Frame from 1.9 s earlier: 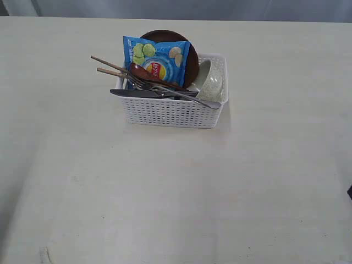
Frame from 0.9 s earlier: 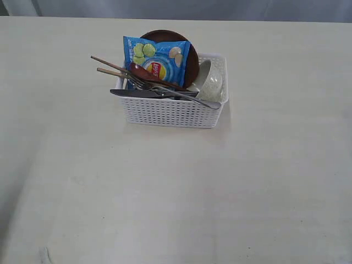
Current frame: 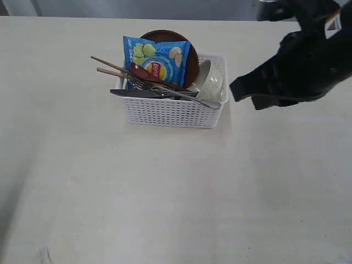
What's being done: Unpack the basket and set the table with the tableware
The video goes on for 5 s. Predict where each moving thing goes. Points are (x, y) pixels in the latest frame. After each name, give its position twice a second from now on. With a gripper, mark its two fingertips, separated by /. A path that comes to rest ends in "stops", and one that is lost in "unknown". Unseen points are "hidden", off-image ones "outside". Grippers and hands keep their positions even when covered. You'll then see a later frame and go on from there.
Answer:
metal fork: (171, 92) (171, 92) (171, 92) (171, 92) (171, 92) (177, 89) (161, 60) (79, 80) (73, 135) (84, 139) (95, 142)
robot's right gripper: (256, 98)/(257, 98) (199, 51)/(200, 51) (163, 75)/(177, 64) (154, 77)/(167, 66) (159, 93)/(170, 83) (170, 86)/(171, 85) (151, 57)/(152, 56) (69, 64)/(72, 63) (69, 125)/(72, 125) (97, 143)/(99, 143) (99, 138)/(101, 138)

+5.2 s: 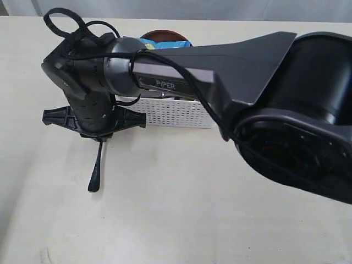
metal table knife: (153, 94) (153, 94) (153, 94) (153, 94) (153, 94) (153, 94) (153, 94) (153, 94) (153, 93) (153, 84) (148, 62)
robot's right gripper: (101, 137)/(104, 137) (101, 138)/(104, 138) (100, 138)/(103, 138) (90, 138)/(112, 138) (42, 134)/(75, 126) (152, 61)/(165, 44) (164, 91)/(170, 75) (172, 89)/(178, 74) (168, 96)/(172, 82) (169, 93)/(170, 89) (163, 74)/(164, 70)

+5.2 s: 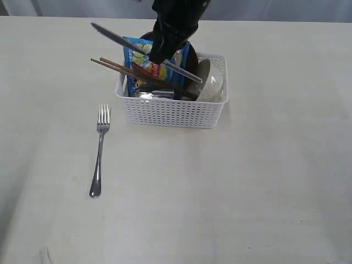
metal table knife: (146, 53) (52, 62) (63, 97) (73, 133) (79, 148) (82, 146) (82, 144) (81, 144) (84, 144) (87, 144) (87, 144)
robot's right gripper: (153, 58)/(155, 54) (47, 67)/(55, 64) (44, 130)/(52, 129) (67, 148)/(75, 149) (75, 146)/(82, 146) (78, 145)/(85, 145) (78, 141)/(85, 142) (78, 141)/(85, 141) (72, 141)/(91, 142) (68, 140)/(87, 141) (29, 69)/(55, 64)

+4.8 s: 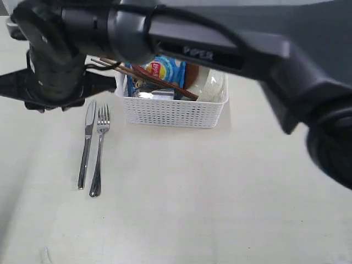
dark wooden spoon: (163, 82) (163, 82) (163, 82) (163, 82) (163, 82) (164, 66) (168, 33) (218, 24) (297, 34) (316, 92) (302, 134)
wooden chopstick: (136, 76) (136, 76) (136, 76) (136, 76) (137, 76) (143, 63) (147, 31) (195, 21) (276, 33) (297, 90) (286, 128)
robot's right gripper: (40, 107)/(63, 106) (104, 24)/(125, 13) (128, 57)/(147, 36) (127, 79)/(146, 52) (129, 83)/(148, 60) (137, 67)/(143, 59) (120, 15)/(129, 7) outside outside (291, 86)/(301, 87) (278, 111)/(287, 113)

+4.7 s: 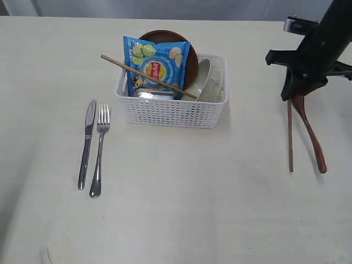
dark wooden spoon: (308, 129) (298, 138) (299, 133) (304, 131) (311, 132) stops
wooden chopstick: (290, 124) (283, 131) (283, 127) stops
robot's right gripper: (284, 97)/(293, 99) (276, 111)/(285, 113) (275, 105)/(288, 107) (277, 82)/(296, 85) (242, 42)/(262, 43) (202, 47)/(225, 45) (181, 50)/(204, 47) (154, 79)/(175, 81) (127, 53)/(147, 51) (95, 53)/(113, 44) (102, 66)/(117, 55)

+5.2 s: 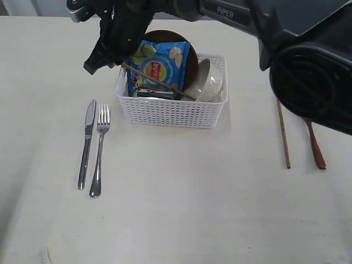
wooden chopstick: (149, 78) (154, 41) (182, 36) (242, 77) (290, 113) (285, 129) stops
blue bag of chips: (156, 68) (155, 70) (155, 71) (155, 71) (155, 71) (155, 71) (155, 71) (155, 71) (155, 71) (157, 59) (158, 43)
brown wooden plate: (166, 62) (165, 64) (165, 65) (165, 65) (165, 65) (165, 65) (165, 65) (165, 65) (165, 65) (166, 52) (168, 36)
robot's right gripper: (108, 63)/(114, 57) (84, 3)/outside outside (274, 15)/(278, 16) (281, 69)/(284, 69) (279, 82)/(302, 84) (201, 8)/(222, 4) (172, 38)/(196, 19) (176, 58)/(196, 37) (184, 42)/(187, 39) (187, 2)/outside

